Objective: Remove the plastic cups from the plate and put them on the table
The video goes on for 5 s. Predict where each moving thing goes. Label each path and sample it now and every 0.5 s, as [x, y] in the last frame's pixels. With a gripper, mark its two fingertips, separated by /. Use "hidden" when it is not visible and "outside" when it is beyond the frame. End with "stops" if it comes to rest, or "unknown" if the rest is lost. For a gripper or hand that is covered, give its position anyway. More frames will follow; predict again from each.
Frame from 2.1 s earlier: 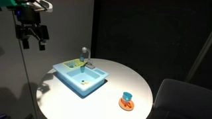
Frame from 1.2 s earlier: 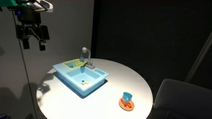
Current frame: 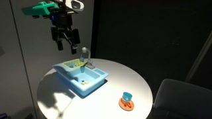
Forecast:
gripper: [73, 54]/[61, 51] [86, 65]/[74, 59] [94, 78]/[83, 70] [98, 88]/[88, 78] [103, 97]/[94, 85] [115, 105]/[104, 91] [122, 110]/[111, 97] [128, 113]/[116, 100] [132, 117]/[120, 104] [132, 116]/[119, 105] [127, 111]/[115, 101]

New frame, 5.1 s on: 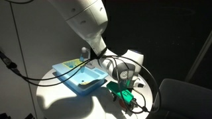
blue plastic cup: hidden hidden hidden hidden [127, 97] [128, 97] [129, 97] [130, 96] [129, 94] [127, 91] [125, 88]
orange plastic cup: [126, 102] hidden hidden [126, 102] [126, 102] [127, 102] [128, 102] [129, 101] [128, 99] [127, 96] [124, 93]
gripper: [126, 111]/[115, 101] [124, 114]/[113, 104] [126, 116]/[115, 106] [129, 115]/[117, 105] [133, 111]/[121, 101] [134, 110]/[122, 101] [134, 108]/[122, 100] [134, 107]/[123, 99] [131, 102]/[124, 98] [130, 98]/[123, 94] [127, 95]/[120, 91]

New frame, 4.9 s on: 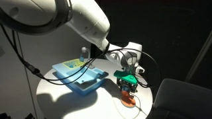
blue plastic cup: [126, 88] [120, 89] [113, 92] [106, 96] [104, 105] [106, 108] stops
orange plastic cup: [125, 93] [120, 94] [113, 98] [106, 102] [105, 111] [107, 114] stops
gripper: [128, 95]/[121, 91] [122, 97]/[115, 93] [117, 97]/[109, 94] [109, 106]/[101, 101] [109, 114]/[100, 108] [110, 118]/[102, 112] outside/[100, 113] [111, 118]/[98, 110] [112, 112]/[99, 104] [110, 98]/[97, 91] [97, 87]/[83, 79]

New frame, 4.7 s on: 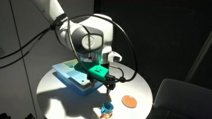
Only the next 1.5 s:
gripper: [107, 95]/[93, 88] [91, 80]/[78, 73] [89, 55]/[75, 51] [88, 44]/[75, 42]

